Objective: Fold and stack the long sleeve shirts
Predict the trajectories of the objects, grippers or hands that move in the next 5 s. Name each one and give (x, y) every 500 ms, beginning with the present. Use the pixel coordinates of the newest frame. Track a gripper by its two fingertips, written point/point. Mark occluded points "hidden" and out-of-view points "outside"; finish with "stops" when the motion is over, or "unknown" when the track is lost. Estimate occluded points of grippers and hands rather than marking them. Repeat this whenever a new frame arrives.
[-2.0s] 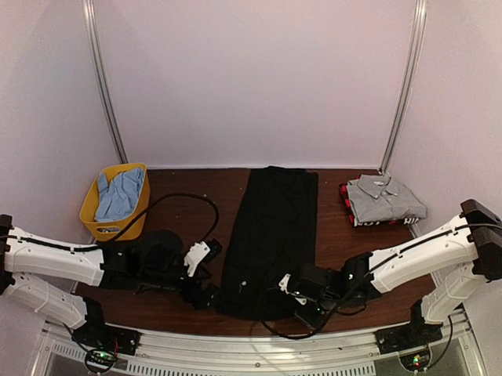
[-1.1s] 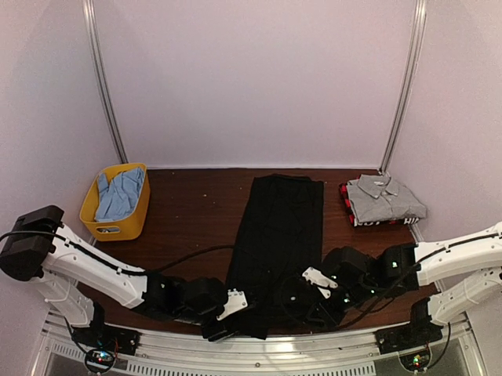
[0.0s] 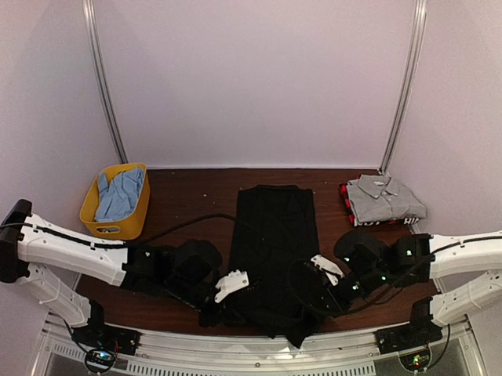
black button-up shirt: (275, 262) (275, 241) stops
robot's left gripper: (244, 320)/(244, 320) (240, 251)/(240, 251) (244, 242)/(245, 243) (232, 228)/(240, 230) (245, 235)/(252, 240) (252, 275)/(259, 280) (249, 264)/(257, 271) (252, 250)/(261, 256) (246, 252)/(255, 257) (247, 232)/(255, 237) (251, 274)/(257, 280)
robot's right gripper: (309, 310)/(309, 310) (309, 246)/(309, 246) (307, 242)/(311, 241) (310, 221)/(320, 220) (303, 238)/(315, 236) (299, 264)/(309, 263) (306, 259)/(318, 256) (292, 272)/(303, 268) (298, 286)/(309, 280) (300, 277)/(311, 272) (285, 258)/(297, 255)

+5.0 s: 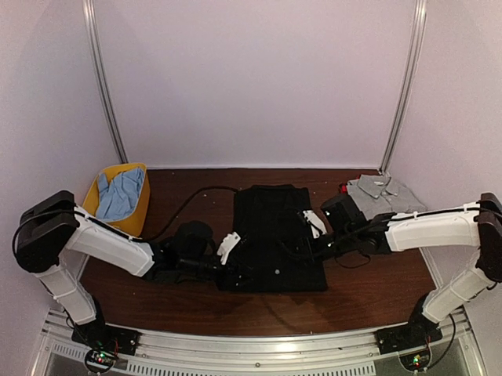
black button-up shirt: (275, 240) (274, 243) (273, 244) (273, 244) (273, 244) (273, 244) (274, 244) (276, 251) (280, 262) (282, 269) (282, 269)
robot's left gripper: (251, 272)/(257, 279) (252, 291)/(256, 297) (253, 281)/(257, 290) (234, 242)/(252, 268) (211, 235)/(235, 257) (216, 242)/(238, 266) (223, 253)/(240, 279) (234, 271)/(246, 305) (243, 290)/(249, 328) (248, 288)/(252, 320) (250, 307)/(250, 309)
robot's right gripper: (285, 257)/(297, 254) (290, 272)/(301, 269) (301, 270)/(315, 266) (305, 267)/(322, 260) (297, 291)/(317, 275) (294, 298)/(314, 279) (304, 295)/(309, 289) (304, 305)/(305, 304) (305, 319)/(305, 319) (308, 325)/(308, 325) (310, 321)/(311, 320)

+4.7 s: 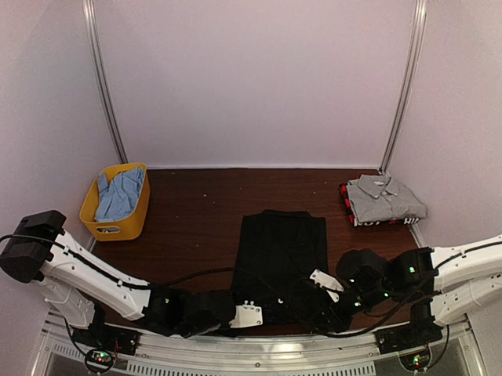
black button-up shirt: (282, 269) (281, 270) (279, 270) (275, 270) (272, 276) (268, 291) (270, 289) (272, 288) (273, 287) stops
robot's left gripper: (250, 296)/(252, 313) (250, 306)/(250, 307) (251, 303)/(251, 304) (247, 304)/(248, 305) (245, 314)/(245, 315) (233, 325)/(232, 326) (238, 296)/(238, 296) (244, 253)/(246, 266) (252, 246)/(252, 260) (243, 234)/(245, 244) (240, 250)/(242, 256)
robot's right gripper: (309, 324)/(309, 324) (309, 319)/(315, 311) (301, 331)/(319, 304) (293, 335)/(315, 303) (298, 326)/(309, 310) (292, 340)/(292, 338) (294, 311)/(295, 310) (302, 295)/(302, 294) (303, 287)/(304, 287) (301, 280)/(302, 279) (303, 278)/(303, 277)

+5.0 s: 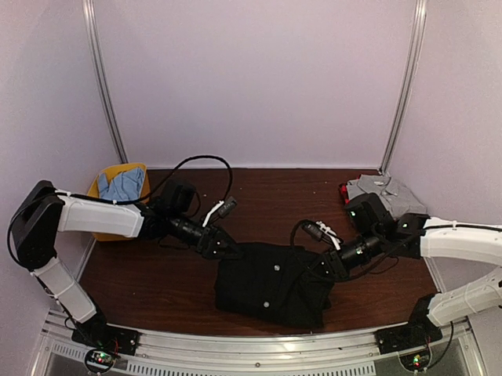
black button-up shirt: (273, 284) (273, 280) (273, 277) (273, 275) (272, 271) stops
robot's left gripper: (240, 250)/(242, 256) (242, 251)/(242, 252) (243, 249)/(243, 249) (243, 244)/(243, 244) (241, 238)/(241, 238) (239, 235)/(239, 235) (242, 235)/(242, 235) (241, 240)/(244, 240) (224, 235)/(239, 237) (209, 228)/(225, 230) (201, 236)/(216, 241)
robot's right gripper: (303, 278)/(303, 277) (303, 275)/(304, 274) (306, 267)/(307, 267) (304, 262)/(312, 259) (305, 255)/(313, 254) (309, 247)/(309, 247) (306, 246)/(309, 246) (305, 246)/(314, 246) (320, 235)/(333, 233) (309, 227)/(327, 225) (285, 233)/(301, 229)

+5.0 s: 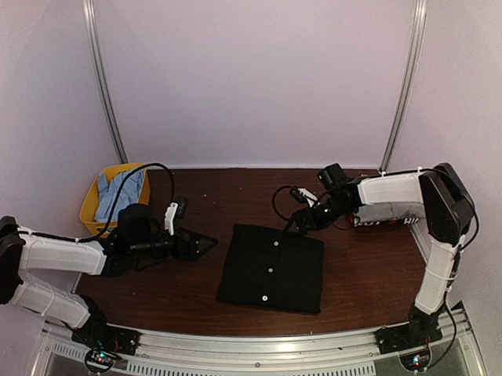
black button-up shirt: (271, 269) (271, 269) (264, 276) (253, 285) (247, 289) (246, 291) (277, 263) (340, 223) (356, 218) (324, 237) (296, 254)
robot's left gripper: (201, 236)/(216, 241) (218, 263)/(233, 275) (227, 274)/(244, 288) (218, 273)/(236, 290) (216, 272)/(234, 288) (205, 265)/(226, 280) (184, 247)/(213, 259) (177, 228)/(208, 237) (176, 226)/(207, 235) (171, 227)/(201, 235) (159, 223)/(189, 228)
robot's right gripper: (285, 233)/(301, 229) (280, 244)/(293, 239) (277, 256)/(285, 252) (271, 273)/(278, 271) (263, 279)/(267, 278) (265, 283)/(266, 283) (286, 254)/(287, 255) (347, 202)/(348, 202) (369, 194)/(370, 194) (309, 230)/(310, 229) (264, 270)/(275, 259)

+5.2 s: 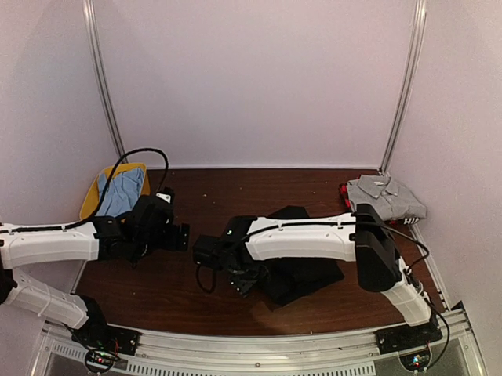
robot's left gripper: (157, 224)/(188, 230) (154, 224)/(185, 230) (154, 225)/(185, 231) (156, 227)/(186, 232) (156, 227)/(187, 233) (165, 237)/(194, 243) (170, 241)/(199, 246) (169, 241)/(197, 246) (165, 239)/(194, 244) stops
robot's right gripper: (249, 284)/(268, 264) (250, 249)/(274, 234) (262, 259)/(277, 248) (274, 263)/(282, 255) (284, 254)/(284, 254) (278, 240)/(278, 240) (267, 254)/(267, 253) (254, 275)/(260, 268) (240, 283)/(259, 265) (249, 232)/(269, 224) (240, 257)/(255, 250)

